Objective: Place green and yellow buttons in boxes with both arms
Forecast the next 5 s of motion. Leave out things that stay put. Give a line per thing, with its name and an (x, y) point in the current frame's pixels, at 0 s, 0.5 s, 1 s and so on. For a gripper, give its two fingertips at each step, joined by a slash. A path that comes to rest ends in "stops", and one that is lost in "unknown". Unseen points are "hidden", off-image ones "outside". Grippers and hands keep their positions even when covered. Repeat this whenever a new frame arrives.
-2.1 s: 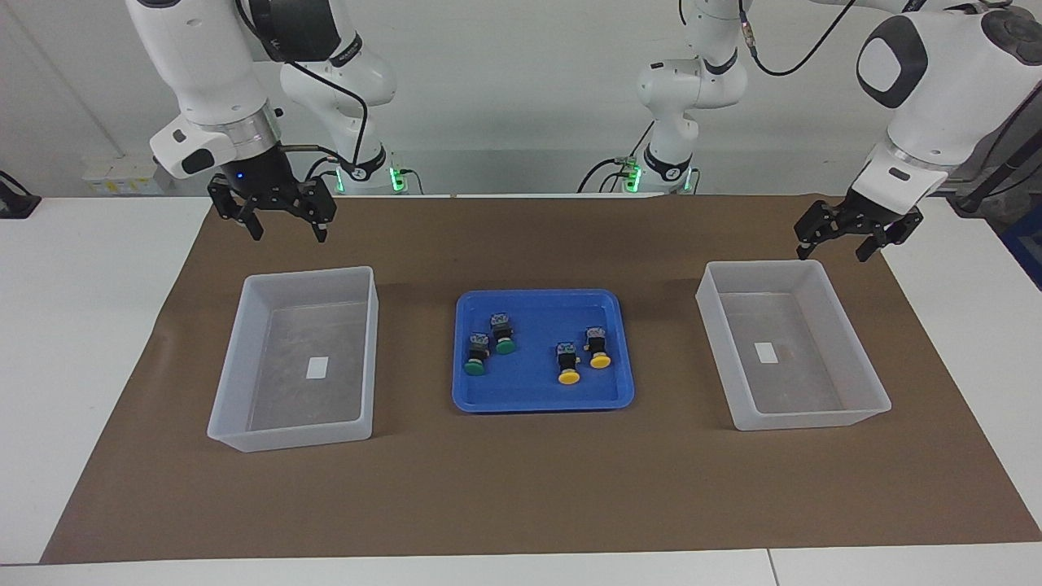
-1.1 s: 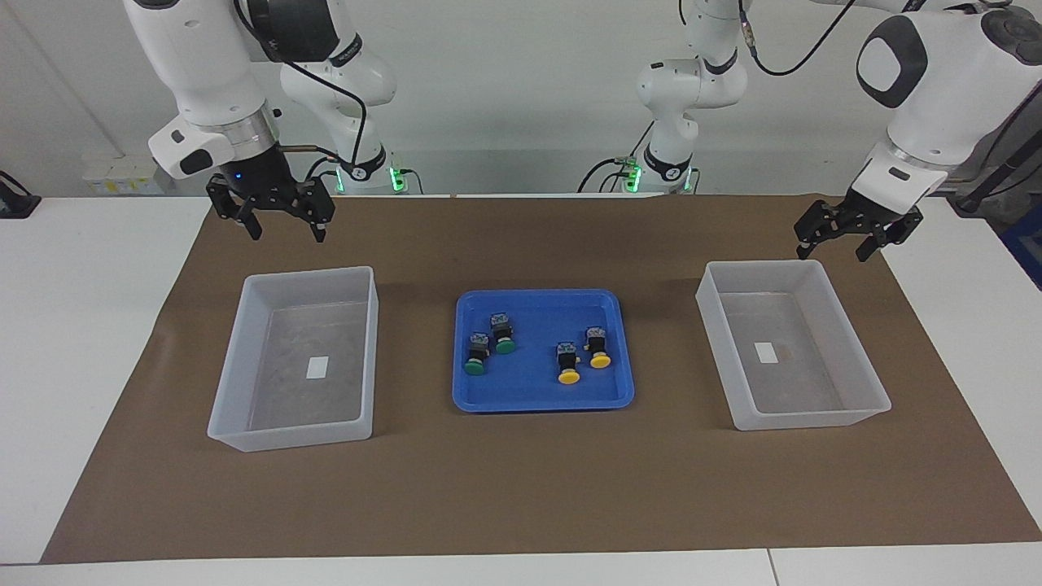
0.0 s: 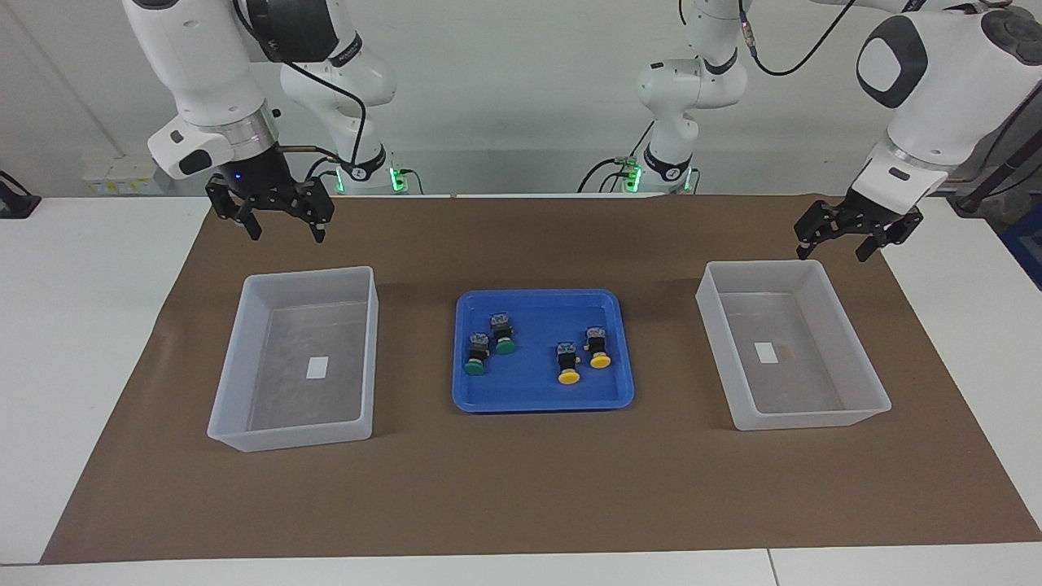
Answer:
green push button: (503, 334) (503, 334) (503, 334) (503, 334) (503, 334) (503, 334) (503, 334) (503, 334) (503, 333) (503, 332) (467, 328)
robot's right gripper: (258, 235)/(317, 238) (259, 241)/(318, 243) (311, 269)/(368, 269) (387, 290)/(441, 287) (452, 316)/(501, 309) (460, 329)/(506, 322) (480, 326)/(523, 317) (483, 333)/(524, 323) (495, 335)/(512, 331) (488, 336)/(507, 332) (435, 324)/(457, 323)

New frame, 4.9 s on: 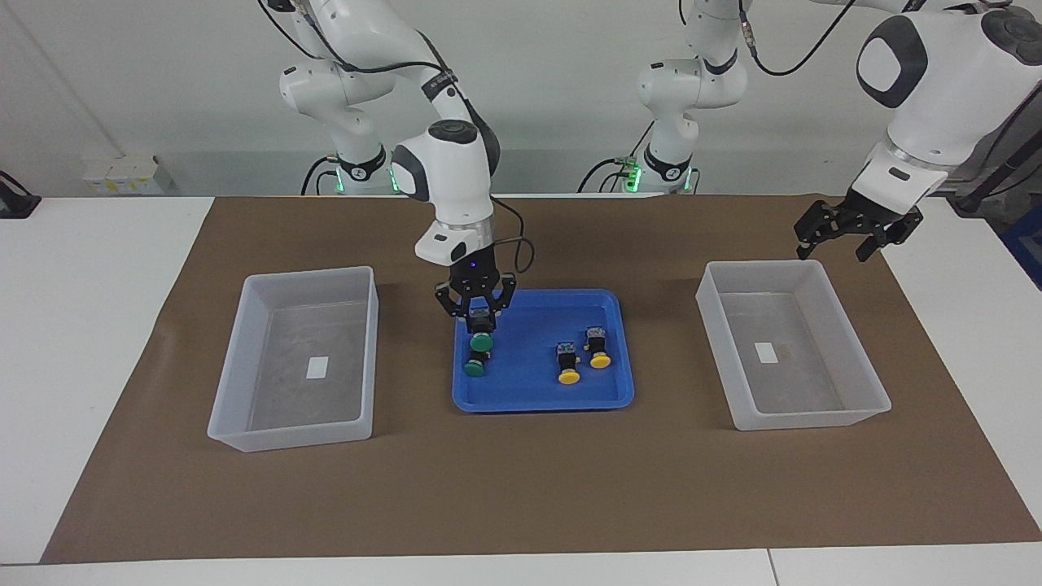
green push button: (480, 329) (364, 329) (289, 354) (294, 382) (286, 398) (290, 407) (298, 410) stops
robot's right gripper: (444, 325)/(466, 323) (357, 325)/(380, 326) (281, 351)/(304, 350) (287, 381)/(310, 380) (280, 392)/(302, 390) (280, 414)/(307, 412) (261, 395)/(315, 390) (323, 352)/(377, 351) (406, 354)/(457, 356) (443, 354)/(491, 361) (463, 359)/(508, 367)

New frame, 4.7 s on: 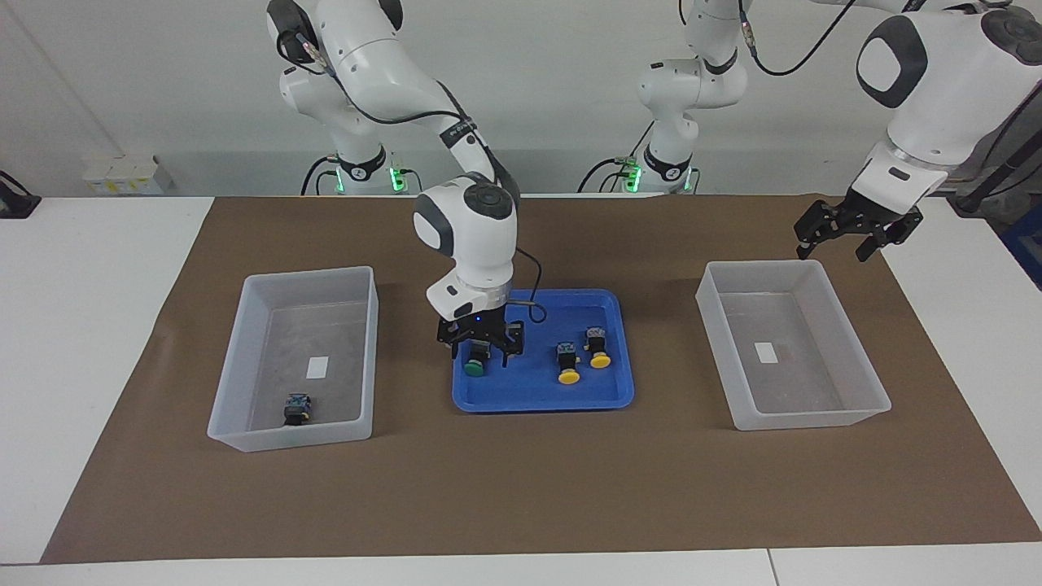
green push button: (479, 355) (479, 355) (477, 350) (485, 350) (493, 351) (458, 346) (378, 346) (331, 370) (334, 392) (337, 401) (337, 404)
robot's left gripper: (806, 254)/(861, 255) (806, 254)/(861, 255) (806, 254)/(861, 255) (806, 254)/(861, 255) (806, 254)/(861, 255) (806, 254)/(861, 255) (806, 254)/(860, 255) (779, 262)/(835, 264) (757, 266)/(813, 267) (672, 302)/(722, 301) (614, 333)/(660, 330)
robot's right gripper: (455, 357)/(501, 365) (470, 354)/(514, 361) (464, 347)/(508, 355) (471, 346)/(510, 352) (482, 350)/(500, 352) (414, 342)/(436, 343) (325, 346)/(348, 346) (305, 372)/(328, 369) (324, 399)/(346, 395) (313, 406)/(349, 398) (296, 379)/(345, 374)

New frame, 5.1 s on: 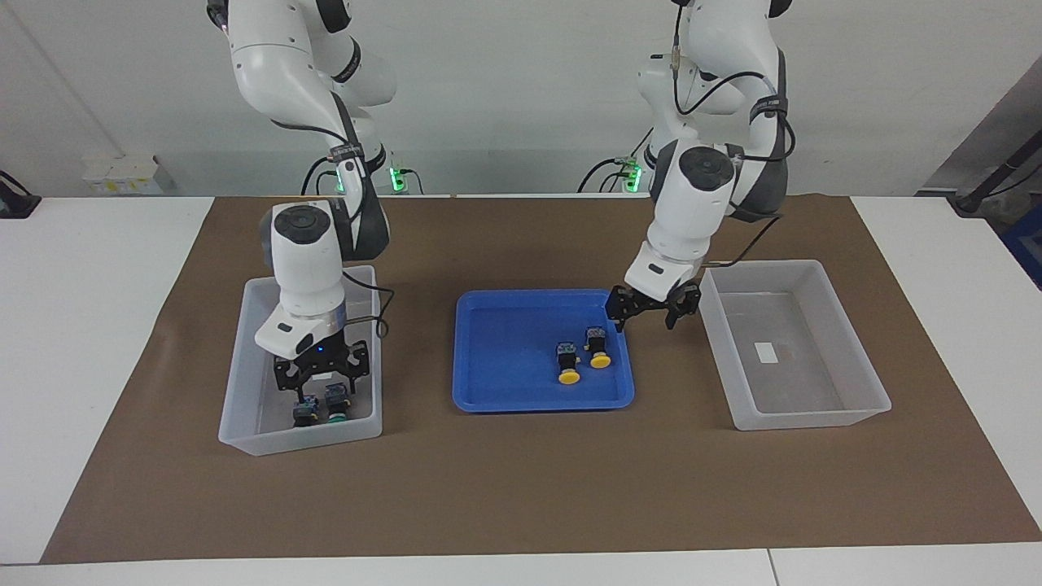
yellow push button: (597, 347) (597, 347) (597, 347) (597, 347) (597, 347) (595, 349) (602, 357) (624, 363) (802, 374) (795, 375) (772, 379)
yellow push button: (567, 363) (567, 363) (567, 363) (566, 362) (563, 355) (557, 343) stops
robot's left gripper: (606, 337)/(651, 334) (581, 347)/(624, 345) (578, 346)/(618, 345) (571, 344)/(611, 344) (569, 342)/(604, 344) (578, 345)/(598, 345) (587, 351)/(607, 351) (638, 360)/(660, 358) (759, 363)/(782, 361) (781, 362)/(803, 361) (754, 367)/(774, 367)
robot's right gripper: (293, 365)/(344, 361) (275, 297)/(332, 298) (263, 259)/(324, 260) (269, 254)/(329, 254) (268, 238)/(328, 239) stops

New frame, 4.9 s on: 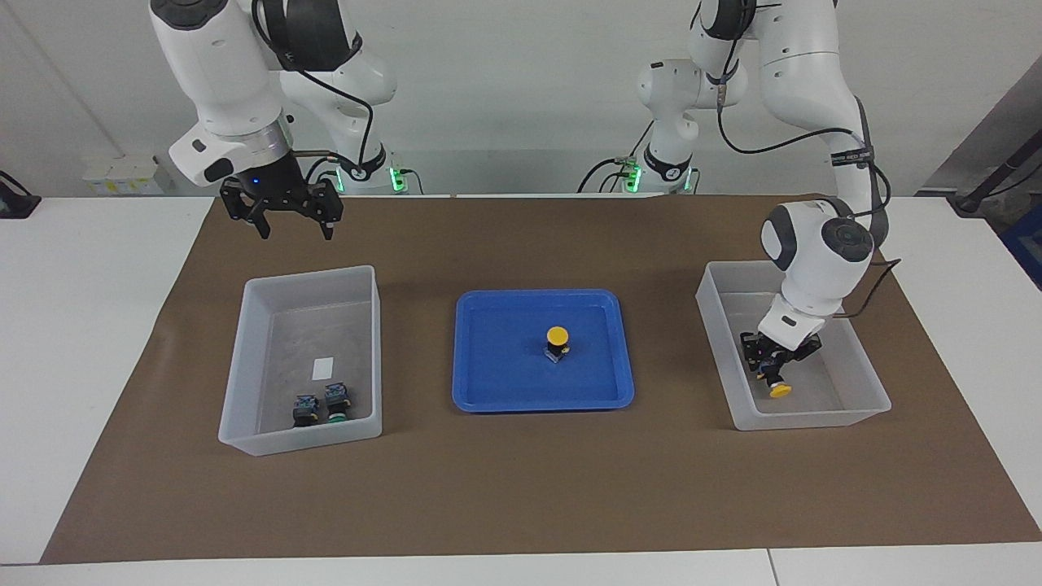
robot's left gripper: (756, 367)/(777, 367) (751, 365)/(795, 365) (733, 344)/(785, 346) (623, 345)/(673, 343) (560, 339)/(606, 335) (539, 336)/(583, 332) (537, 343)/(578, 338) (536, 349)/(571, 344) (541, 350)/(566, 347) (546, 351)/(562, 348) (550, 352)/(566, 350)

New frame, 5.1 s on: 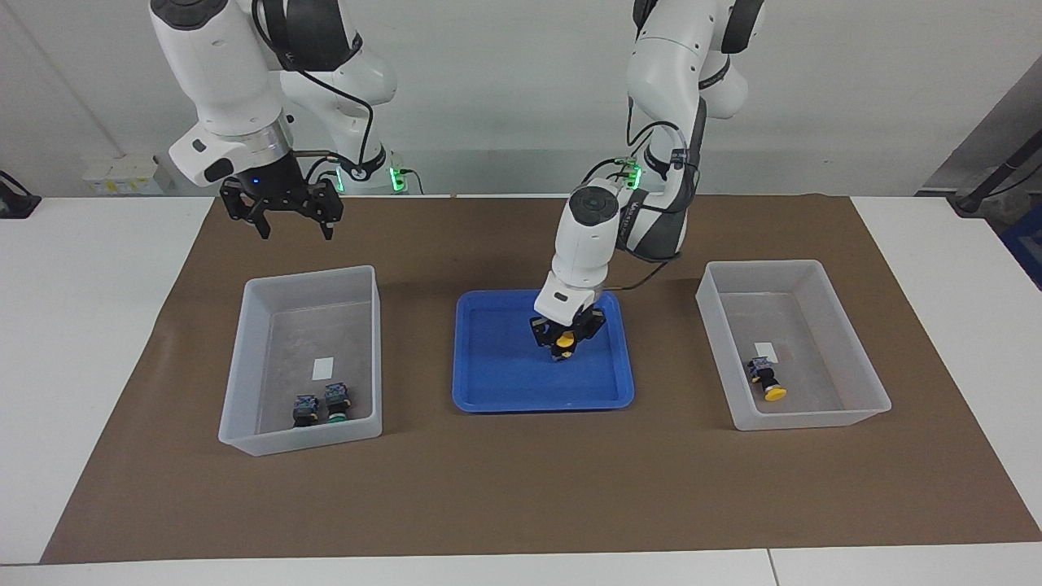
yellow push button: (563, 345) (650, 352) (741, 355) (818, 350) (816, 346) (797, 344) stops
robot's left gripper: (551, 353)/(567, 350) (584, 361)/(601, 356) (717, 362)/(734, 357) (809, 355)/(828, 352) (805, 348)/(823, 347) (784, 348)/(800, 347) (791, 349)/(837, 346) (813, 331)/(863, 330) (803, 279)/(858, 282) (787, 259)/(843, 264) (776, 264)/(830, 268)

